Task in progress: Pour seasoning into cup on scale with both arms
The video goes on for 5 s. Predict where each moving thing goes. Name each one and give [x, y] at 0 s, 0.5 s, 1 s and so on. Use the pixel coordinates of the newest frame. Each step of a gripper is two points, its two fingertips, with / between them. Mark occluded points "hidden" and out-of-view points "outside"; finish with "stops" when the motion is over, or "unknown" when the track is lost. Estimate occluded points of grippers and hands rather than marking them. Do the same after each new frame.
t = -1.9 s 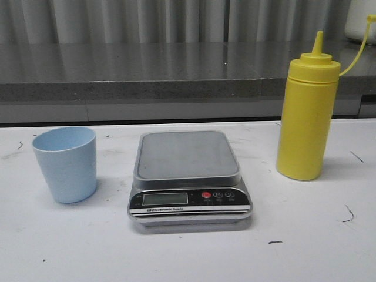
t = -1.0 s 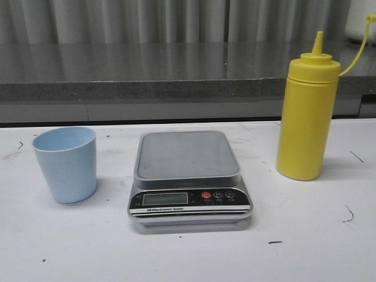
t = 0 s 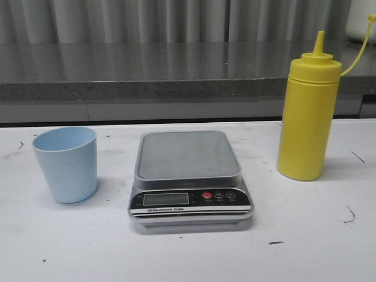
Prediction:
light blue cup: [66, 164] [66, 164] [66, 164] [68, 159] [75, 136] [111, 109] [175, 119] [179, 122] stops
robot's left gripper: outside outside outside [69, 135]/[104, 150] [86, 170]/[91, 172] [145, 106]/[147, 107] [195, 123]/[199, 125] [185, 96]/[209, 103] [112, 66]/[113, 66] outside outside

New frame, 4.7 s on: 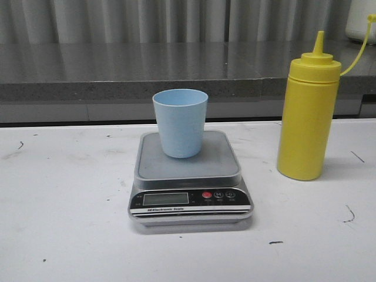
yellow squeeze bottle: [307, 115] [307, 115] [307, 115] [307, 115] [307, 115] [307, 115] [307, 115] [295, 74] [279, 25] [267, 15] [265, 19]
robot's right gripper: outside outside outside [324, 127]/[374, 127] [295, 156]/[339, 159] [275, 133]/[315, 137] [271, 134]/[303, 137] [270, 99]/[302, 90] [265, 50]/[279, 15] [252, 27]/outside [253, 39]/[249, 4]

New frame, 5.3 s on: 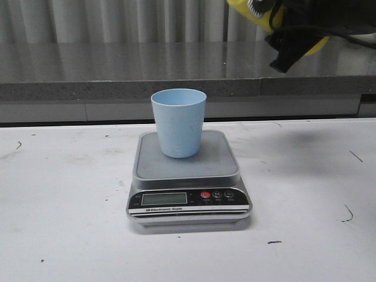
yellow squeeze bottle: [277, 9] [289, 43] [295, 69] [301, 96] [300, 108] [300, 114] stops
robot's right gripper: [267, 38]/[287, 9] [263, 67]/[295, 66] [267, 84]/[302, 82] [268, 112]/[302, 113] [267, 121]/[301, 122] [264, 128]/[303, 129] [278, 152]/[323, 150] [319, 152]/[334, 151] [366, 79]/[366, 79] outside outside

